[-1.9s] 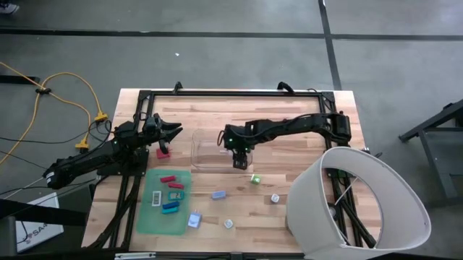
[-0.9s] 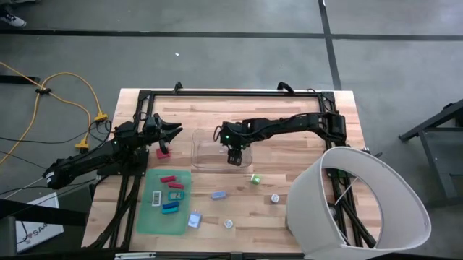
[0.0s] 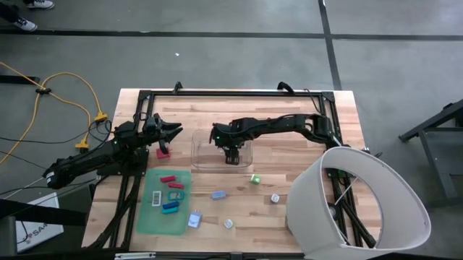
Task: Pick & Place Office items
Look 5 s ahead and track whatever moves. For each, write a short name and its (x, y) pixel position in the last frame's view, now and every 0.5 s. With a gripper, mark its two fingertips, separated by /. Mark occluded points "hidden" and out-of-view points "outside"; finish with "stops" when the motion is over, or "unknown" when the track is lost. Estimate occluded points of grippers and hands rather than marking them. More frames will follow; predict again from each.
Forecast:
robot's right gripper: (228, 153)/(229, 145) (229, 155)/(230, 147) (229, 154)/(229, 144) (228, 154)/(228, 144) (228, 143)/(228, 131) (249, 150)/(253, 139) (251, 164)/(256, 154) (253, 176)/(259, 166) (254, 183)/(259, 173) stops

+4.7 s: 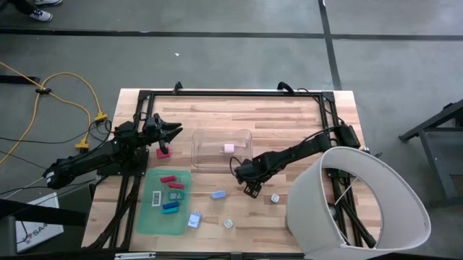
green cube charger: hidden hidden hidden (231, 170) (229, 154) (230, 155) (229, 158) (229, 160) hidden hidden (229, 160)
robot's right gripper: (254, 185)/(259, 176) (255, 183)/(258, 177) (255, 191)/(257, 186) (231, 174)/(231, 168) (228, 155)/(230, 149) (232, 159)/(233, 154) (231, 161)/(231, 155) (230, 161)/(231, 154) (221, 157)/(221, 149) (223, 185)/(221, 177) (221, 193)/(219, 185)

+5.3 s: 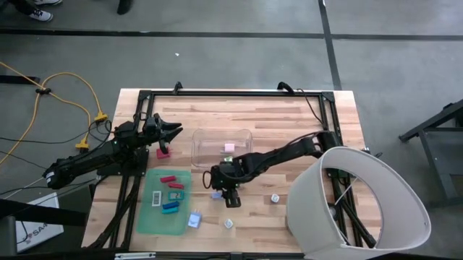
light blue rectangular charger: (218, 195) (218, 195) (218, 195) (217, 194) (216, 194) (213, 187) (206, 172) (209, 164) (212, 156) (214, 161) (215, 161)
robot's right gripper: (222, 197)/(221, 189) (224, 197)/(222, 189) (221, 198)/(220, 190) (222, 199)/(221, 191) (222, 198)/(221, 192) (219, 193)/(218, 187) (209, 172)/(209, 167) (215, 156)/(216, 151) (216, 161)/(217, 156) (218, 164)/(218, 158) (218, 165)/(218, 159)

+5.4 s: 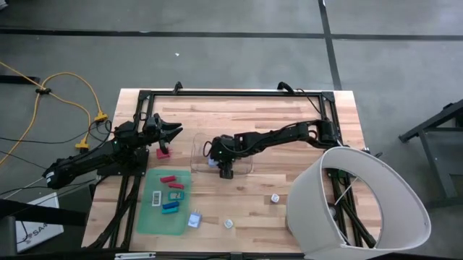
robot's right gripper: (217, 165)/(217, 159) (213, 159)/(212, 152) (212, 181)/(210, 174) (224, 191)/(223, 184) (243, 193)/(244, 187) (262, 186)/(266, 180) (267, 188)/(271, 183) (268, 196)/(272, 190) (267, 197)/(273, 189) (271, 198)/(276, 190) (272, 201)/(278, 193)

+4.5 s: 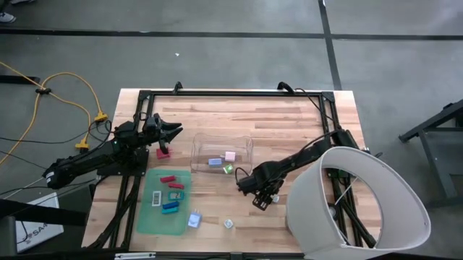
robot's right gripper: (271, 198)/(276, 190) (272, 201)/(278, 193) (273, 202)/(279, 193) (274, 202)/(280, 193) (275, 202)/(279, 194) (275, 201)/(279, 196) (268, 199)/(271, 194) (239, 195)/(240, 190) (232, 165)/(233, 160) (239, 159)/(239, 153) (236, 154)/(236, 149)

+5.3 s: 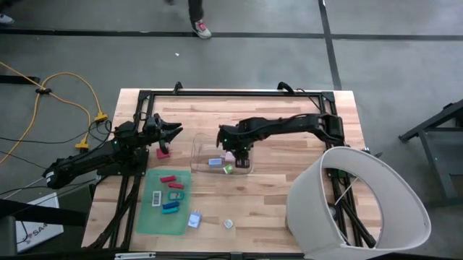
robot's right gripper: (238, 155)/(238, 149) (242, 161)/(242, 155) (242, 162)/(242, 157) (242, 162)/(242, 155) (235, 156)/(235, 148) (223, 163)/(221, 155) (218, 191)/(215, 182) (222, 206)/(219, 196) (224, 220)/(220, 211) (226, 222)/(222, 214) (229, 223)/(224, 215)

